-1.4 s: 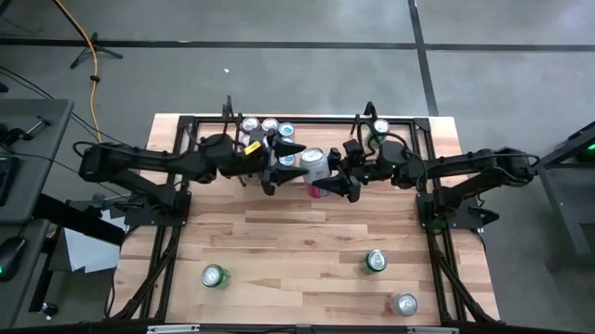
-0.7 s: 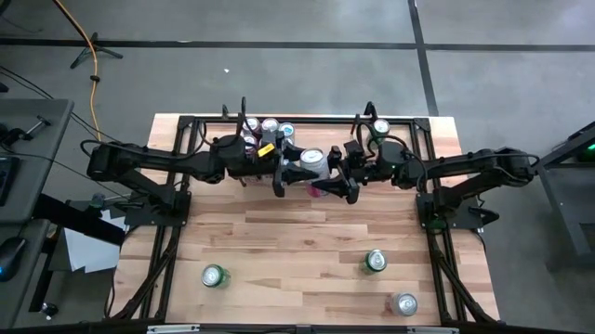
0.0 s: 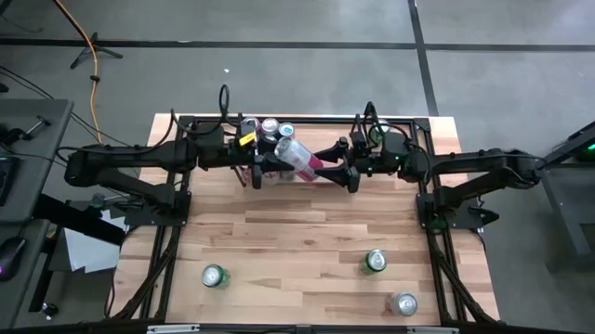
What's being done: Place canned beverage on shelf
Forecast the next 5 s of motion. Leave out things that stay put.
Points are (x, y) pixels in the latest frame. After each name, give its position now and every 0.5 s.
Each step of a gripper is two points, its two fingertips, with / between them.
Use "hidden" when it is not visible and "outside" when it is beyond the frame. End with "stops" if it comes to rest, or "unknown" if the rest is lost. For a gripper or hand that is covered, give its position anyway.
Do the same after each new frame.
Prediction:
white and pink can: (298, 160) (300, 167) (302, 174) (304, 180) (311, 178) (318, 176) (315, 174) (311, 171) (308, 168) stops
robot's left gripper: (289, 146)/(290, 153) (282, 159)/(284, 166) (295, 169)/(296, 178) (299, 166)/(300, 175) (299, 167)/(300, 178) (280, 165)/(282, 182) (251, 162)/(252, 177) (241, 148)/(241, 163) (241, 148)/(242, 163) (240, 148)/(241, 163) (232, 142)/(232, 158)
robot's right gripper: (315, 172)/(312, 158) (318, 177)/(318, 157) (305, 183)/(305, 162) (301, 189)/(301, 168) (301, 186)/(301, 169) (318, 185)/(316, 167) (312, 173)/(308, 157) (308, 176)/(304, 161) (308, 175)/(304, 158) (308, 170)/(305, 151) (308, 156)/(308, 136)

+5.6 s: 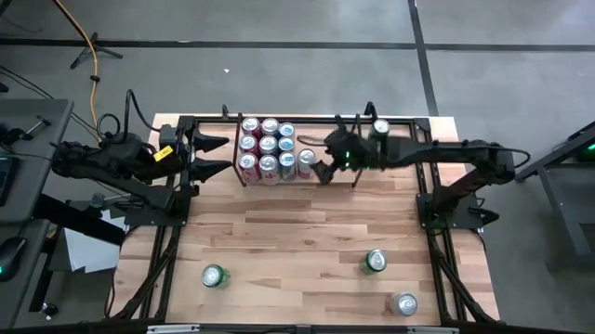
robot's right gripper: (311, 165)/(325, 152) (298, 154)/(317, 149) (298, 157)/(317, 152) (300, 161)/(312, 151) (301, 168)/(304, 154) (303, 168)/(302, 154) stops

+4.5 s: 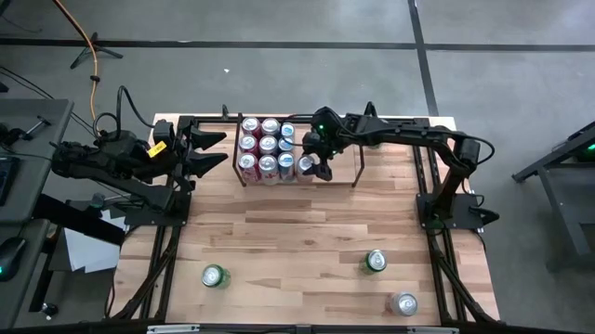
robot's left gripper: (227, 135)/(226, 149) (227, 135)/(226, 150) (227, 137)/(226, 151) (227, 137)/(226, 151) (227, 137)/(226, 151) (227, 137)/(227, 154) (235, 146)/(237, 164) (238, 145)/(241, 162) (236, 133)/(242, 148) stops
robot's right gripper: (303, 173)/(302, 157) (303, 173)/(302, 156) (303, 173)/(302, 156) (303, 174)/(302, 156) (306, 174)/(304, 152) (321, 153)/(322, 131) (307, 143)/(312, 125) (305, 151)/(312, 133) (341, 168)/(346, 148) (369, 185)/(377, 168) (378, 222)/(386, 208)

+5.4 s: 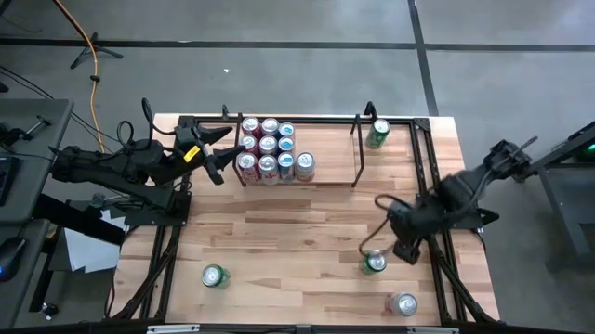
white and pink can: (402, 303) (402, 303) hidden hidden hidden (396, 304) (354, 287) (324, 258) (294, 229) (270, 216) (259, 220)
robot's left gripper: (233, 128)/(241, 142) (236, 132)/(242, 146) (236, 133)/(242, 147) (236, 133)/(242, 147) (236, 133)/(242, 147) (236, 133)/(242, 147) (240, 141)/(244, 155) (248, 184)/(241, 193) (276, 199)/(277, 203) (261, 210)/(252, 212) (255, 208)/(246, 208)
robot's right gripper: (401, 255)/(413, 234) (399, 298)/(427, 291) (394, 311)/(422, 304) (398, 306)/(426, 300) (392, 307)/(420, 301) (390, 311)/(406, 300) (368, 293)/(361, 270) (322, 220)/(306, 209) (300, 209)/(284, 203) (283, 214)/(270, 202) (270, 213)/(259, 196)

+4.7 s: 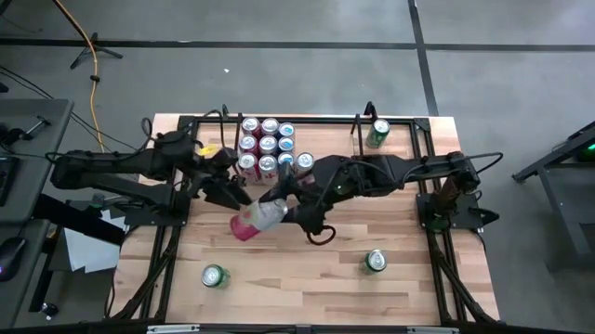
white and pink can: (259, 218) (259, 221) (260, 224) (262, 224) (261, 215) (263, 223) (262, 221) (257, 216) (260, 200) (270, 188) (280, 185)
robot's left gripper: (253, 208)/(244, 210) (255, 211)/(245, 210) (261, 233)/(254, 233) (268, 227)/(262, 228) (270, 226)/(261, 228) (268, 229)/(260, 229) (268, 230)/(258, 232) (262, 229)/(256, 231) (252, 198)/(252, 205) (271, 185)/(273, 196) (280, 178)/(283, 191)
robot's right gripper: (274, 217)/(262, 200) (270, 210)/(259, 192) (273, 217)/(261, 199) (277, 218)/(264, 200) (275, 213)/(263, 195) (278, 222)/(264, 205) (277, 219)/(263, 202) (276, 219)/(260, 194) (287, 199)/(283, 170) (282, 181)/(283, 161) (285, 195)/(284, 174)

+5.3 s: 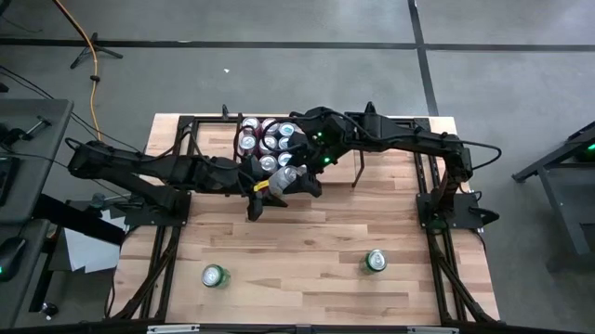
white and pink can: (280, 184) (292, 188) (329, 153) (326, 151) (324, 148) (323, 150) stops
robot's left gripper: (280, 178)/(283, 191) (273, 175)/(275, 198) (231, 130)/(239, 152) (235, 129)/(243, 151) (239, 132)/(248, 153) (240, 134)/(248, 155) (240, 134)/(248, 155) (240, 134)/(248, 155) (239, 137)/(247, 158) (239, 137)/(247, 159) (235, 144)/(236, 147)
robot's right gripper: (285, 193)/(284, 173) (295, 192)/(295, 176) (329, 160)/(333, 142) (321, 143)/(328, 129) (320, 151)/(325, 138) (318, 153)/(323, 137) (318, 155)/(321, 138) (321, 148)/(322, 130) (333, 147)/(334, 138) (337, 149)/(337, 149) (337, 154)/(337, 154)

